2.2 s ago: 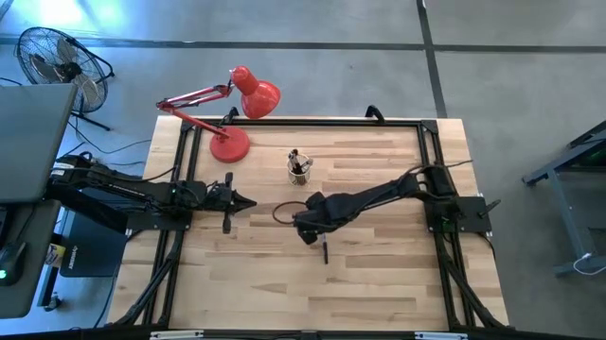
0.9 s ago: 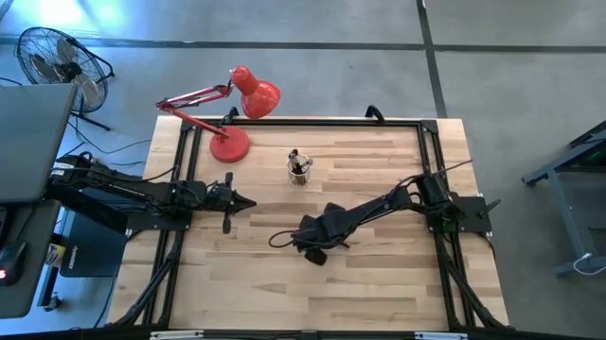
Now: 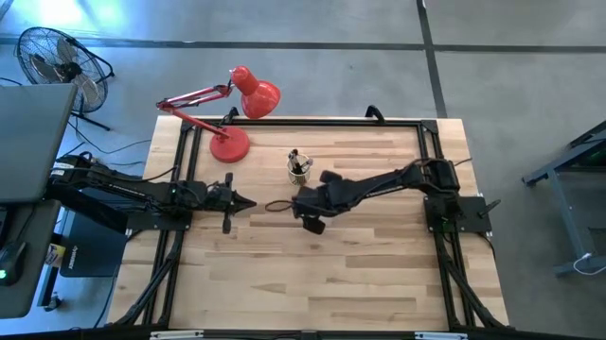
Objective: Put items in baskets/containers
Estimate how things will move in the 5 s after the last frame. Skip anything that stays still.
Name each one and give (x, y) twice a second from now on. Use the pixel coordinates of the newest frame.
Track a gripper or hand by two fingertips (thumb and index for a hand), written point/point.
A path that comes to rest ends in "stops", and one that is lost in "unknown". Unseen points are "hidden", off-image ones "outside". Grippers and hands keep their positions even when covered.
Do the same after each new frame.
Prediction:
black and grey marker: hidden hidden (312, 166) (295, 162) stops
robot's left gripper: (257, 204)/(257, 204) (255, 206)/(255, 206) (256, 205)/(256, 205) (255, 203)/(255, 203) (255, 203)/(255, 203) (255, 203)/(255, 203) (257, 202)/(257, 202) (254, 200)/(254, 200) (237, 191)/(237, 191) (238, 188)/(238, 188) (240, 184)/(240, 184)
robot's right gripper: (316, 201)/(316, 200) (327, 201)/(328, 200) (312, 162)/(313, 161) (292, 157)/(293, 155) (299, 164)/(301, 159) (305, 165)/(308, 155) (332, 186)/(332, 183) (354, 194)/(354, 192) stops

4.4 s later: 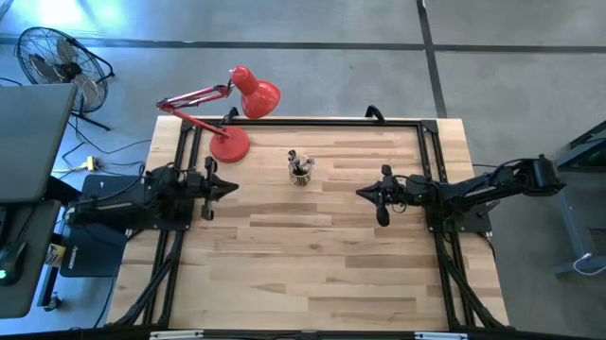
robot's right gripper: (356, 192)/(356, 192) (356, 192)/(356, 192) (356, 193)/(356, 193) (358, 195)/(358, 195) (370, 193)/(370, 193) (379, 198)/(379, 198) (381, 202)/(381, 202) (381, 198)/(381, 198) stops

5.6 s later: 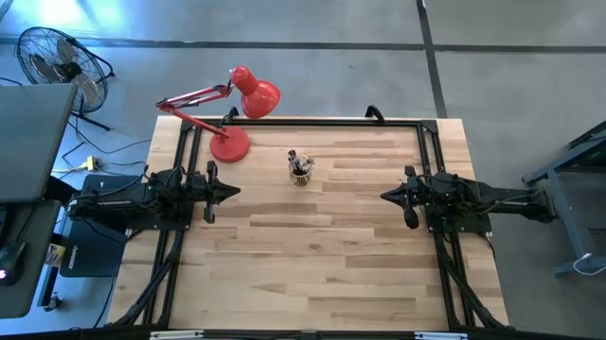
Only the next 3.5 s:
human hand: outside outside (0, 275)/(1, 262) (0, 267)/(2, 253) stops

